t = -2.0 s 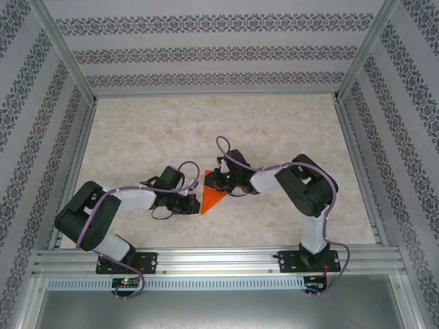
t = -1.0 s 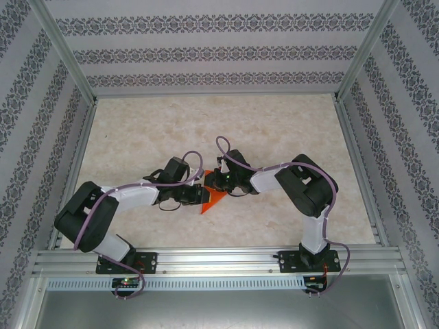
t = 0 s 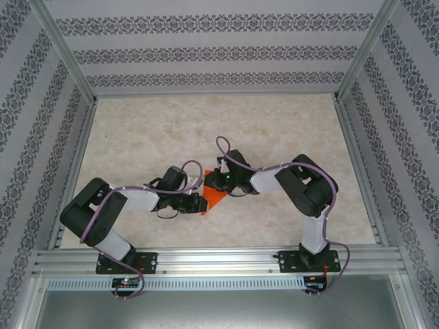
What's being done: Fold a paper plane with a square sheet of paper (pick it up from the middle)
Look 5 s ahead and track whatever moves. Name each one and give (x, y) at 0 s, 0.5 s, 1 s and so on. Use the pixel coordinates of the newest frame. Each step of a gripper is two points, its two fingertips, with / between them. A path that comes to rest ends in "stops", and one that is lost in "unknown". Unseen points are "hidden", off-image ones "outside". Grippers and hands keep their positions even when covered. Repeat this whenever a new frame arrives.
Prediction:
robot's left gripper: (206, 210)/(209, 210) (205, 213)/(208, 212) (197, 222)/(200, 221) (205, 201)/(208, 200) (207, 205)/(210, 203) (206, 205)/(207, 205) stops
robot's right gripper: (203, 185)/(205, 186) (203, 185)/(205, 186) (204, 185)/(205, 186) (203, 185)/(205, 186) (203, 185)/(205, 186) (211, 179)/(213, 181) (205, 187)/(206, 187) (206, 194)/(208, 195) (207, 191)/(209, 192) (214, 180)/(216, 181) (219, 173)/(221, 175)

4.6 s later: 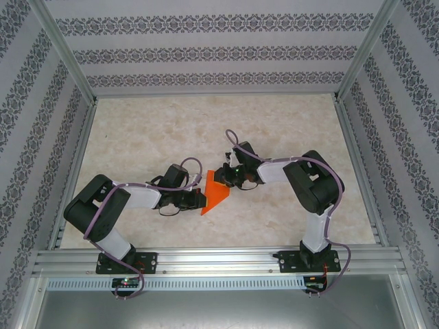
robot's right gripper: (214, 180)/(216, 181) (221, 170)/(223, 172) (227, 158)/(230, 159) (208, 186)/(208, 186) (207, 187)/(208, 188) (207, 187)/(207, 187) (206, 187)/(207, 187) (206, 187)/(207, 187) (206, 187)/(207, 187) (206, 186)/(207, 187) (207, 178)/(208, 178)

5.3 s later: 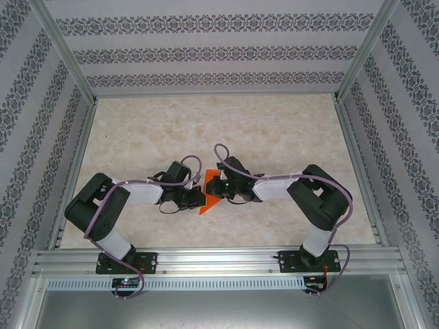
robot's left gripper: (205, 205)/(206, 205) (205, 205)/(205, 205) (205, 205)/(205, 205) (205, 205)/(205, 205) (203, 205)/(204, 205) (199, 195)/(204, 194) (190, 194)/(198, 193) (192, 196)/(200, 196) (194, 198)/(200, 197) (195, 199)/(201, 198) (199, 201)/(205, 200)
robot's right gripper: (206, 191)/(206, 191) (207, 193)/(208, 193) (219, 177)/(220, 177) (229, 168)/(230, 169) (229, 162)/(232, 163) (228, 184)/(234, 187) (226, 188)/(233, 191) (220, 193)/(227, 197) (219, 193)/(225, 197) (216, 190)/(222, 193) (213, 188)/(219, 192)

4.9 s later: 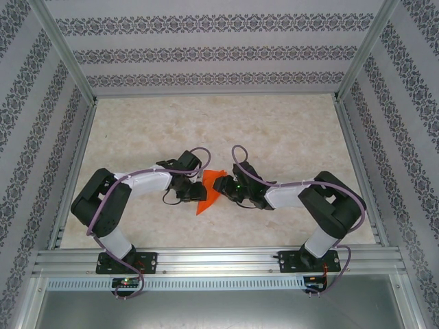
orange folded paper: (211, 188) (211, 187) (210, 186) (217, 185) (237, 186) (242, 188) (229, 193) (224, 195) (214, 193) stops
robot's left gripper: (198, 200)/(204, 200) (198, 200)/(204, 200) (198, 199)/(204, 199) (191, 193)/(198, 192) (175, 185)/(186, 183) (165, 185)/(179, 183) (154, 188)/(170, 185) (153, 193)/(170, 190) (155, 191)/(173, 190) (170, 201)/(187, 199) (179, 202)/(195, 200)
robot's right gripper: (213, 187)/(220, 191) (210, 186)/(215, 189) (208, 186)/(211, 188) (209, 184)/(209, 184) (237, 169)/(237, 169) (240, 175)/(241, 175) (229, 185)/(230, 185) (215, 191)/(226, 189) (199, 181)/(214, 181) (219, 195)/(220, 195) (221, 199)/(222, 199)

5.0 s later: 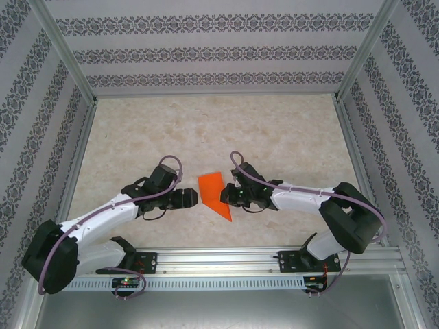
robot's left gripper: (179, 202)/(195, 200) (187, 201)/(202, 197) (194, 202)/(208, 196) (202, 200)/(212, 195) (208, 199)/(215, 195) (212, 196)/(214, 195) (212, 193)/(213, 193) stops
robot's right gripper: (221, 199)/(222, 199) (223, 200)/(225, 201) (223, 198)/(224, 199) (223, 198)/(225, 199) (223, 198)/(225, 199) (223, 198)/(225, 199) (230, 190)/(237, 192) (222, 210)/(231, 204) (219, 209)/(225, 203) (221, 206)/(224, 203) (221, 204)/(221, 204)

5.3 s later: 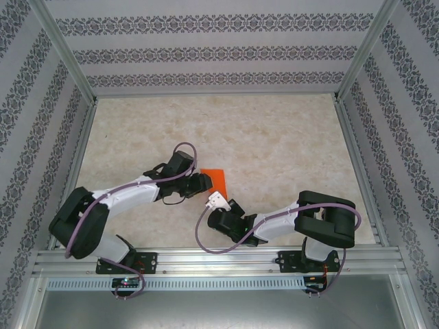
orange folded paper: (215, 190) (211, 190) (209, 190) (209, 190) (209, 189) (209, 189) (209, 189) (206, 191) (202, 189) stops
robot's left gripper: (202, 191)/(211, 186) (182, 185)/(196, 179) (179, 191)/(194, 184) (180, 191)/(194, 185) (180, 194)/(194, 188) (180, 195)/(195, 189) (184, 199)/(201, 191) (194, 192)/(209, 183) (195, 193)/(203, 188) (198, 192)/(199, 191) (199, 190)/(200, 190)
robot's right gripper: (220, 204)/(220, 204) (216, 206)/(216, 206) (214, 206)/(214, 206) (214, 206)/(214, 206) (213, 207)/(213, 207) (211, 206)/(211, 206) (210, 207)/(210, 207) (207, 208)/(207, 207) stops

